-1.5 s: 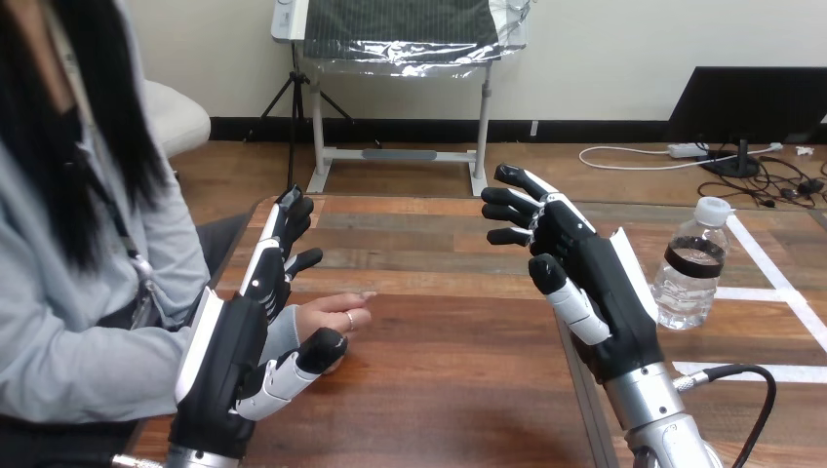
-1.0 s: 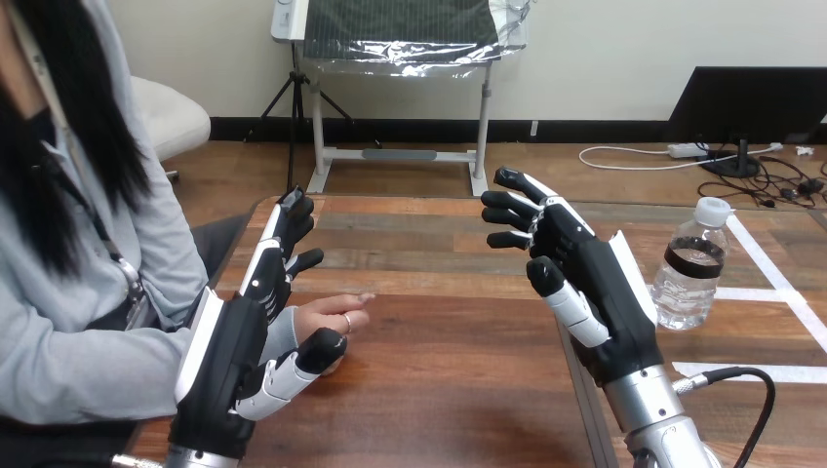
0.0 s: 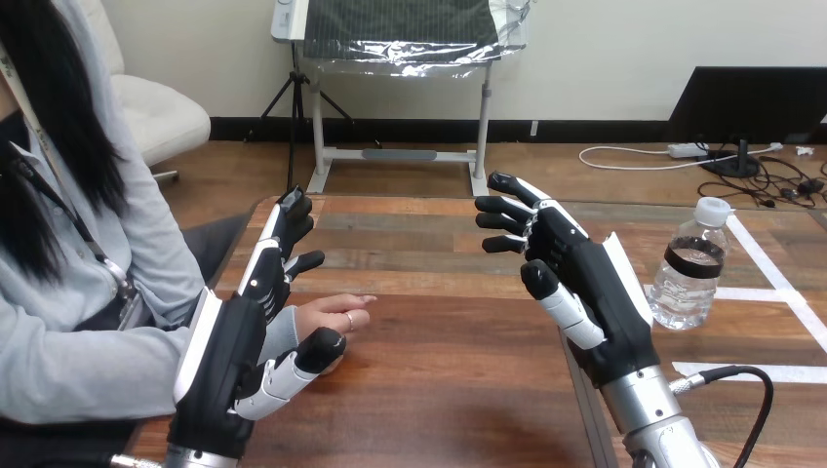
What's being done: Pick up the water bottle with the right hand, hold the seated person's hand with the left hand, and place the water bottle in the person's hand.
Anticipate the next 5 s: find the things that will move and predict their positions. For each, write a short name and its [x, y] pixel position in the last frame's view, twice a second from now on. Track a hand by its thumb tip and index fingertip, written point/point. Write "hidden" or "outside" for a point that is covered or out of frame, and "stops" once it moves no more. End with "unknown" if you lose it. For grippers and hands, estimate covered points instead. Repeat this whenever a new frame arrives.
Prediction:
left robot hand: [336, 339]/[296, 191] [334, 338]/[295, 191] [332, 338]/[295, 191] [329, 336]/[292, 191] [328, 335]/[289, 190] [327, 335]/[288, 189] [327, 336]/[287, 189] [325, 340]/[288, 192] [320, 347]/[284, 197] [315, 352]/[276, 198] [313, 357]/[270, 199]
right robot hand: [530, 269]/[491, 180] [533, 251]/[500, 160] [537, 232]/[510, 141] [571, 182]/[558, 87] [616, 122]/[625, 19] [640, 69]/[672, 0] [658, 53]/[712, 0] [666, 71]/[733, 26] [669, 107]/[736, 71] [666, 140]/[738, 112] [659, 165]/[737, 140]

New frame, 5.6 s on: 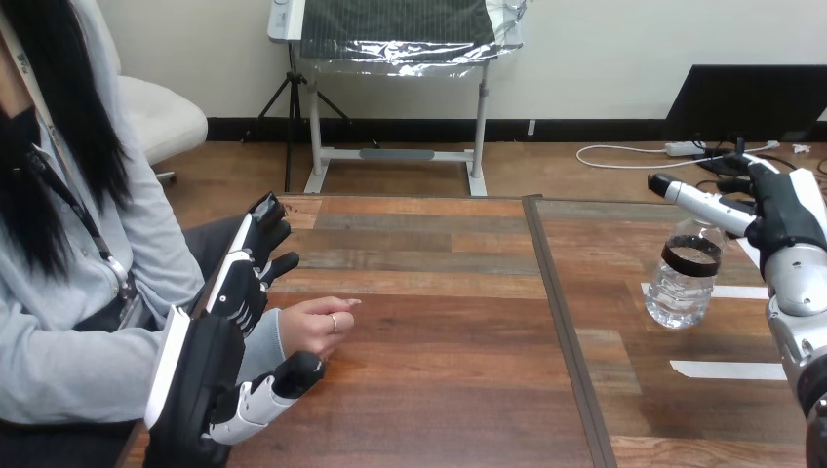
clear plastic water bottle: [690, 268] [690, 268] [689, 268] [688, 268] [686, 269] [682, 271] [671, 278] [668, 281] [663, 281] [648, 272] [639, 266]
left robot hand: [315, 361]/[271, 197] [311, 374]/[271, 207] [309, 377]/[269, 203] [306, 380]/[267, 199] [305, 389]/[270, 204] [301, 392]/[270, 211] [300, 394]/[269, 212] [298, 399]/[271, 216] [297, 402]/[273, 221] [314, 409]/[287, 231] [327, 405]/[290, 234]
right robot hand: [653, 182]/[728, 158] [650, 199]/[721, 176] [642, 222]/[709, 197] [635, 245]/[696, 218] [632, 257]/[689, 230] [629, 268]/[685, 238] [633, 270]/[676, 242] [630, 269]/[657, 253] [627, 264]/[642, 257] [615, 254]/[627, 249] [609, 245]/[622, 241]

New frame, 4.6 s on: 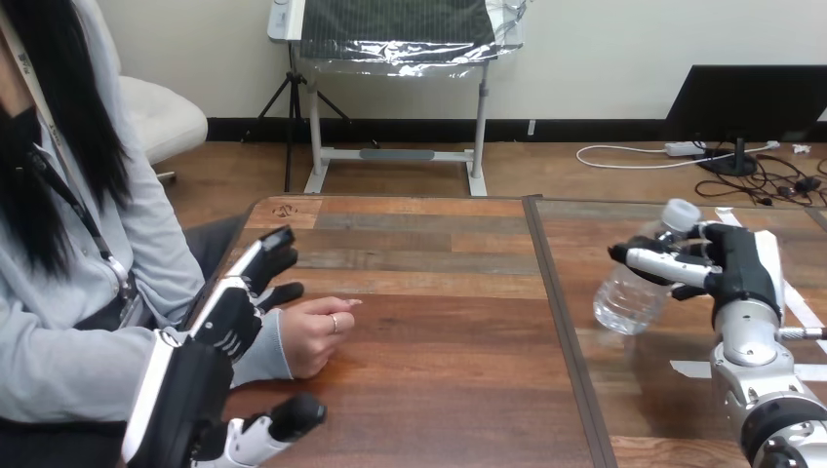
clear plastic water bottle: [645, 270] [637, 265] [632, 258] [626, 253] [614, 249] [609, 240] [608, 227] [607, 221] [604, 224] [597, 225] [590, 221]
left robot hand: [318, 410]/[289, 233] [330, 403]/[291, 235] [345, 408]/[295, 240] [348, 416]/[295, 247] [314, 423]/[280, 259] [278, 414]/[260, 260] [253, 390]/[250, 250] [244, 373]/[252, 248] [241, 387]/[256, 275] [243, 408]/[261, 309] [246, 419]/[260, 325]
right robot hand: [612, 252]/[624, 247] [608, 243]/[621, 239] [605, 236]/[616, 234] [599, 231]/[609, 229] [588, 228]/[598, 224] [584, 218]/[594, 214] [583, 206]/[593, 202] [582, 202]/[592, 199] [581, 206]/[590, 202] [576, 209]/[583, 204] [570, 206]/[577, 200]
person's hand: [358, 301]/[349, 318] [358, 303]/[349, 320] [358, 309]/[348, 325] [358, 315]/[348, 330] [358, 318]/[349, 332] [359, 317]/[349, 332] [360, 317]/[350, 332] [360, 317]/[350, 332] stops

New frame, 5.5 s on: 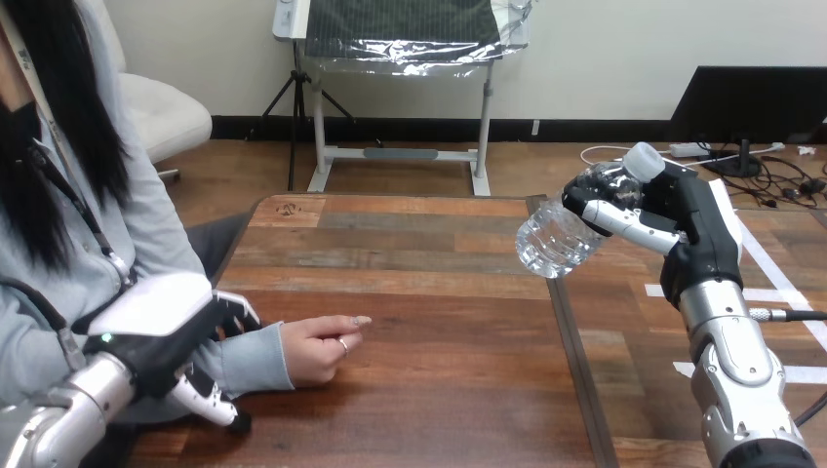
clear plastic water bottle: [585, 215] [584, 219] [584, 221] [585, 222] [584, 223] [578, 225] [567, 228] [554, 233] [537, 242] [523, 258] [509, 276]
left robot hand: [247, 425]/[256, 331] [248, 424]/[257, 332] [249, 423]/[257, 330] [250, 422]/[255, 327] [253, 418]/[256, 325] [256, 410]/[258, 324] [259, 406]/[260, 323] [261, 404]/[261, 323] [262, 401]/[262, 323] [266, 401]/[266, 322] [273, 400]/[273, 320]
right robot hand: [566, 200]/[574, 193] [566, 206]/[572, 195] [566, 207]/[573, 198] [568, 207]/[574, 198] [566, 209]/[573, 200] [560, 211]/[567, 203] [549, 216]/[555, 207] [536, 222]/[541, 213] [520, 233]/[525, 224] [507, 249]/[512, 238] [494, 267]/[498, 255]
person's hand: [370, 321]/[357, 336] [379, 330]/[363, 345] [385, 335]/[368, 349] [389, 334]/[372, 348] [389, 333]/[372, 347] [386, 333]/[370, 347] [386, 332]/[371, 346] [384, 335]/[370, 350] [384, 333]/[374, 350] [385, 318]/[403, 360] [389, 306]/[431, 368]

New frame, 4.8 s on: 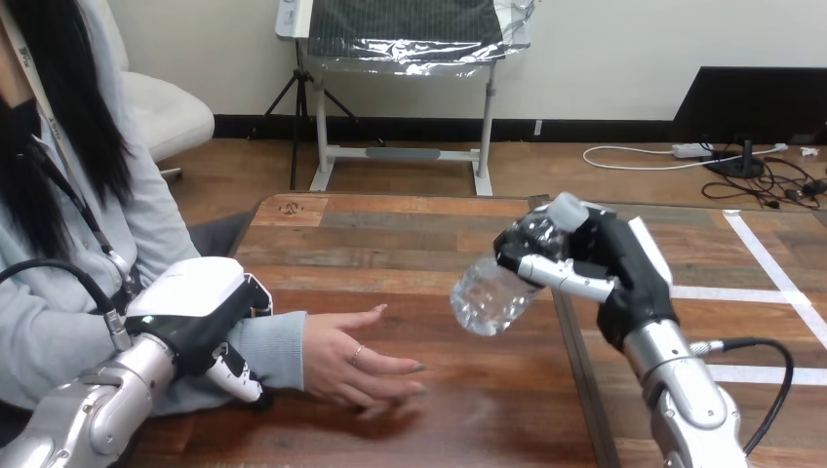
clear plastic water bottle: [516, 268] [500, 288] [492, 300] [474, 305] [457, 307] [449, 307] [448, 306] [447, 305] [449, 301] [451, 296] [452, 288]
left robot hand: [269, 401]/[269, 322] [280, 398]/[279, 318] [293, 390]/[295, 310] [306, 381]/[309, 299] [322, 371]/[325, 288] [331, 365]/[334, 281] [334, 365]/[336, 280] [335, 364]/[337, 279] [336, 362]/[339, 276] [337, 359]/[340, 273] [337, 354]/[341, 266]
right robot hand: [500, 259]/[504, 247] [485, 279]/[490, 266] [477, 292]/[481, 279] [461, 299]/[465, 284] [439, 301]/[443, 287] [430, 302]/[434, 288] [427, 300]/[432, 287] [425, 299]/[430, 285] [427, 294]/[431, 281] [428, 290]/[432, 278] [427, 282]/[431, 271]
person's hand: [385, 308]/[424, 367] [395, 303]/[441, 368] [408, 297]/[455, 361] [416, 293]/[473, 358] [422, 294]/[479, 349] [425, 294]/[477, 341] [426, 293]/[474, 340] [427, 293]/[474, 338] [428, 289]/[476, 333] [429, 284]/[477, 328] [430, 280]/[478, 319]

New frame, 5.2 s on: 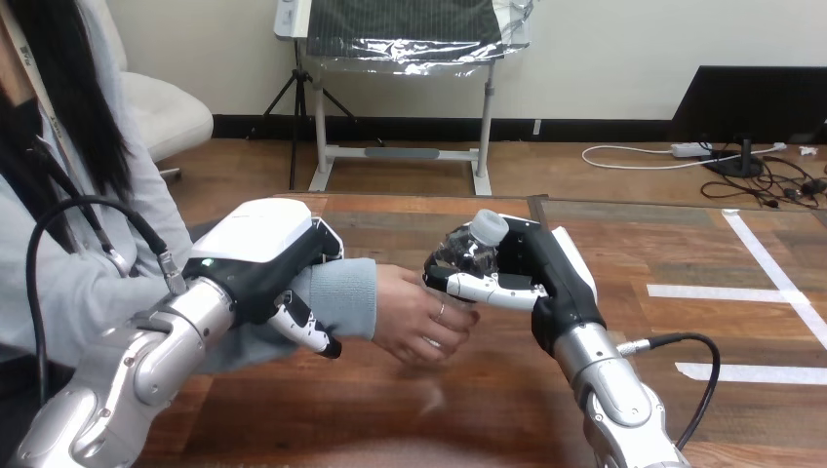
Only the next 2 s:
clear plastic water bottle: [452, 284] [455, 269] [460, 262] [452, 265] [439, 271]
left robot hand: [337, 352]/[341, 264] [342, 343]/[349, 253] [356, 335]/[363, 229] [367, 329]/[365, 193] [368, 326]/[359, 178]
right robot hand: [426, 279]/[430, 268] [417, 271]/[428, 232] [408, 259]/[435, 190] [420, 238]/[451, 176] [437, 228]/[468, 171]
person's hand: [430, 278]/[478, 315] [432, 267]/[479, 300] [436, 262]/[484, 295] [427, 267]/[479, 297] [413, 273]/[468, 301]

